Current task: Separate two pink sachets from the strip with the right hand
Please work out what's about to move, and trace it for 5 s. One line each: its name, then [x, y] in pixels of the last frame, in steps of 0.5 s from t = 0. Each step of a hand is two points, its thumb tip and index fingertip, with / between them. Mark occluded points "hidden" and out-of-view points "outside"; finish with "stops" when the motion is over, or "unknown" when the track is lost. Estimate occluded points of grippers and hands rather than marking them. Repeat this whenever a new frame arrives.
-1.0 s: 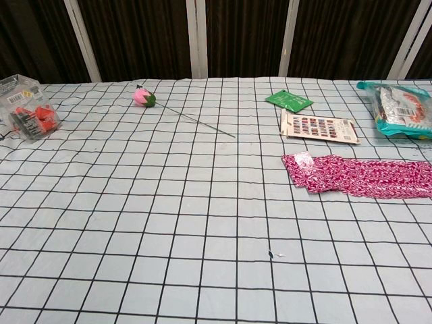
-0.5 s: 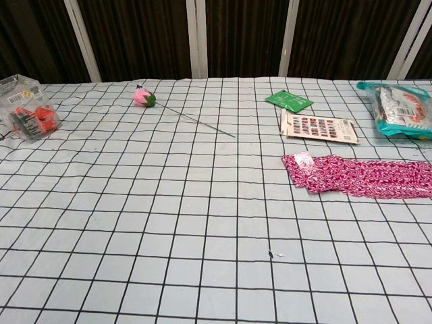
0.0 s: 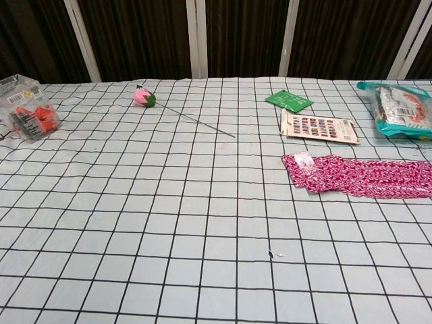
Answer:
pink patterned sachet: [302, 169] [302, 169] [302, 169] [302, 169] [302, 169] [301, 170] [293, 172] [277, 177] [258, 183] [250, 184] [250, 184]
right robot hand: outside outside [401, 191]/[334, 138] [360, 197]/[305, 151] [356, 204]/[305, 163] [352, 211]/[303, 173] [343, 217]/[294, 177] [326, 224]/[277, 183] [304, 231]/[256, 189] [297, 217]/[250, 173] [331, 200]/[285, 159]

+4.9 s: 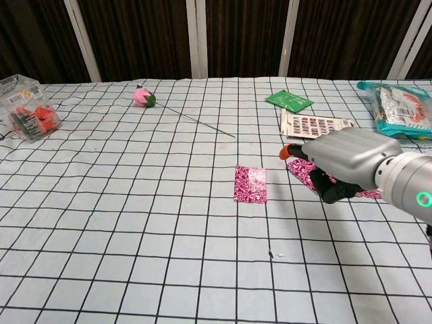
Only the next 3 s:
pink patterned sachet: [313, 175] [313, 175] [317, 179] [325, 187] [339, 204] [368, 223] [377, 229]
right robot hand: [327, 198]/[281, 157] [346, 207]/[300, 168] [360, 219]/[307, 178] [378, 235]/[316, 189] [406, 256]/[330, 203] [428, 271]/[362, 224] [431, 265]/[381, 220]

